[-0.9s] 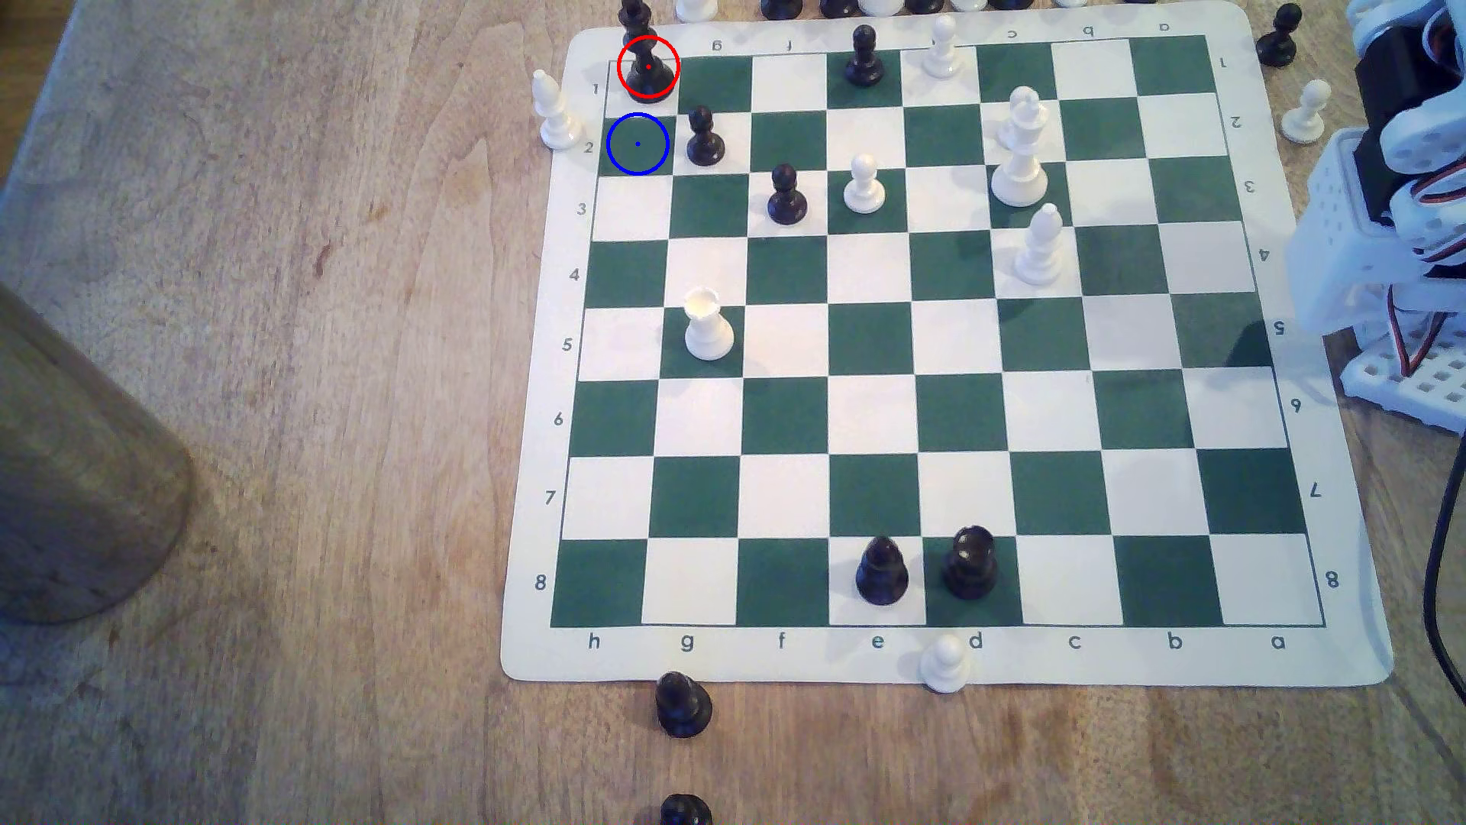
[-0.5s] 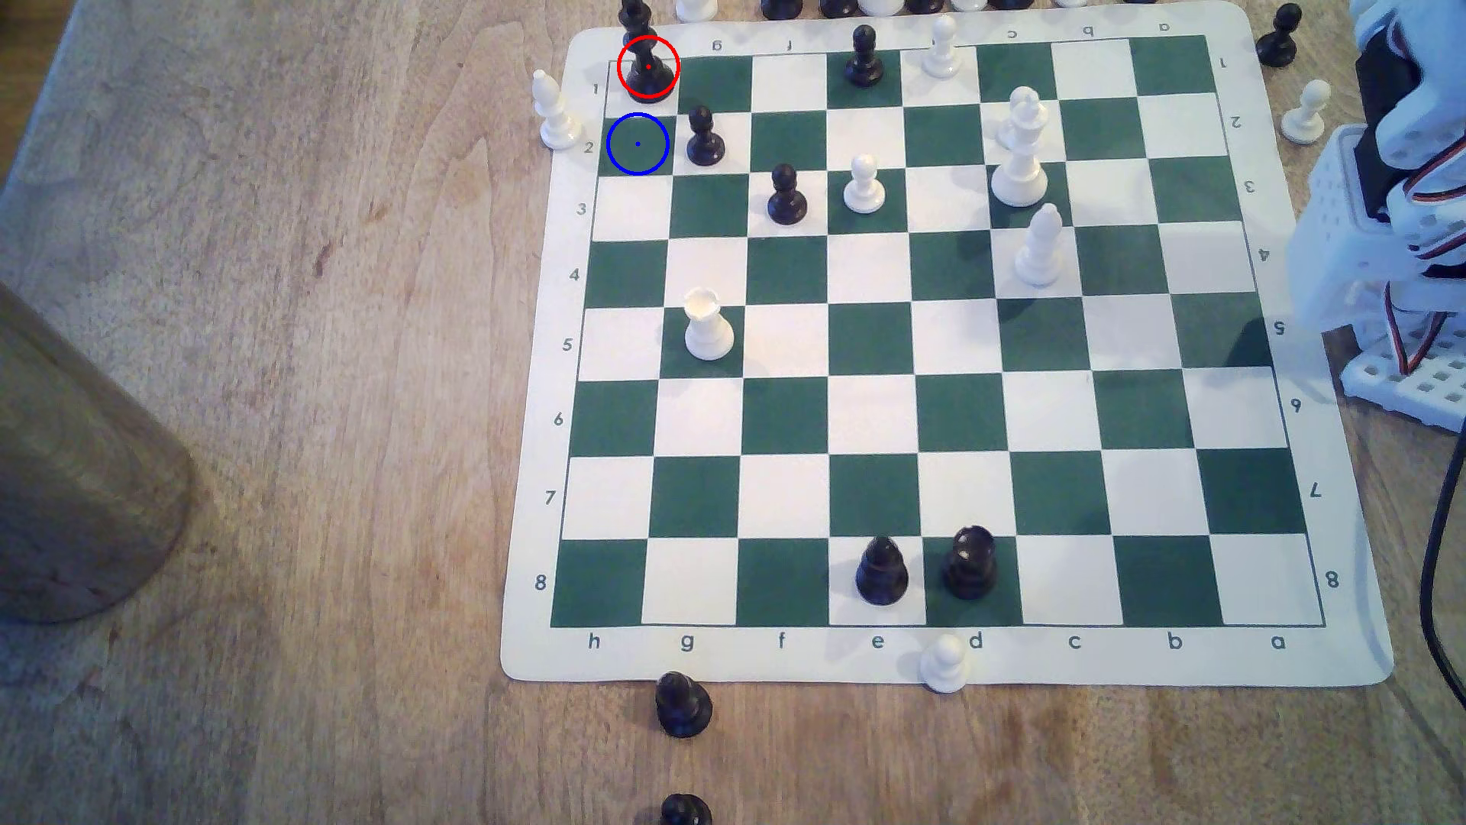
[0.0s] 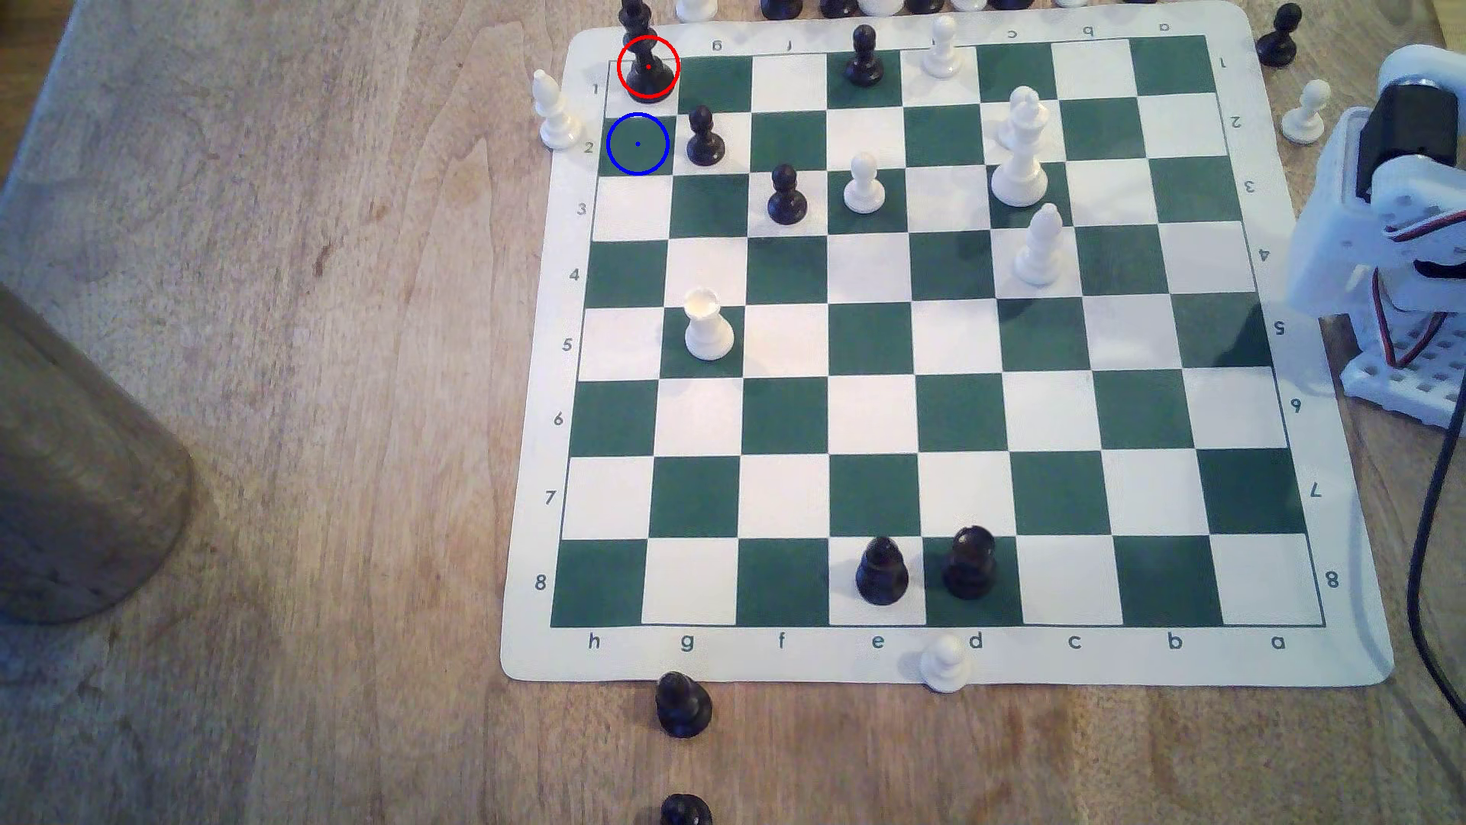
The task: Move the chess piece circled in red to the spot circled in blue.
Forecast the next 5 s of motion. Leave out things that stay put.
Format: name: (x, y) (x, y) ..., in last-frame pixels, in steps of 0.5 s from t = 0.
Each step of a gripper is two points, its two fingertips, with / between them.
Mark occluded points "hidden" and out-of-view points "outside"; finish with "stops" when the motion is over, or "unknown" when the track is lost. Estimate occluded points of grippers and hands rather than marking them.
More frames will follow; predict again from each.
gripper: outside outside outside outside outside/(643, 22) (663, 35)/(641, 58) (655, 43)/(633, 65) (636, 24)/(616, 44) (636, 20)/(629, 27) (635, 21)/(612, 44) (643, 28)/(627, 44)

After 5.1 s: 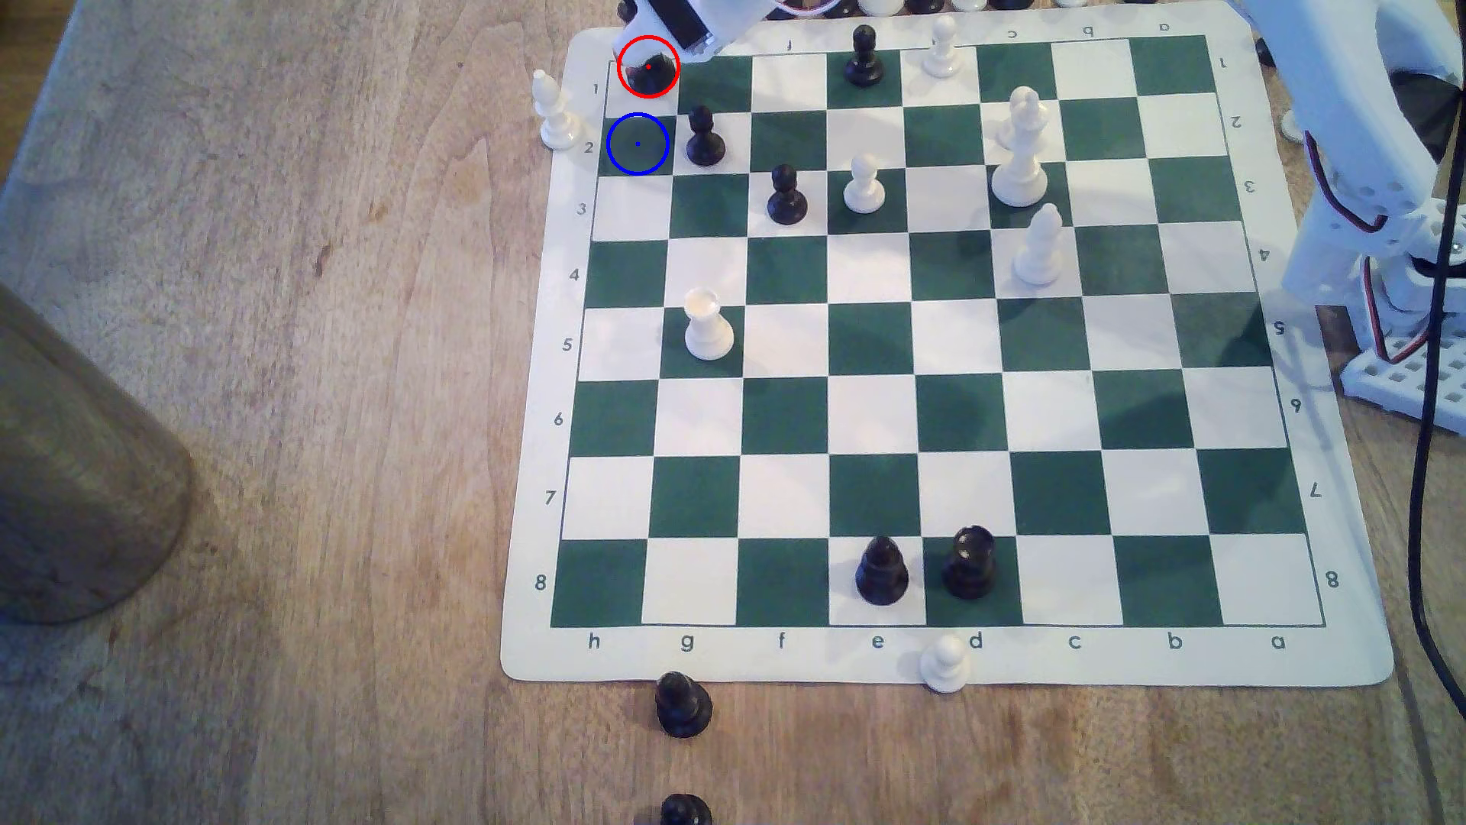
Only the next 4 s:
tall black chess piece: (644, 48) (639, 38) (627, 32) (612, 30) (610, 61) (622, 108) (627, 116) stops
gripper: (640, 34)/(625, 50) (640, 36)/(626, 50) outside (613, 16)/(600, 30) (604, 60)/(592, 75) (616, 96)/(604, 110) (621, 111)/(610, 126) (646, 109)/(620, 140) (681, 28)/(657, 56)

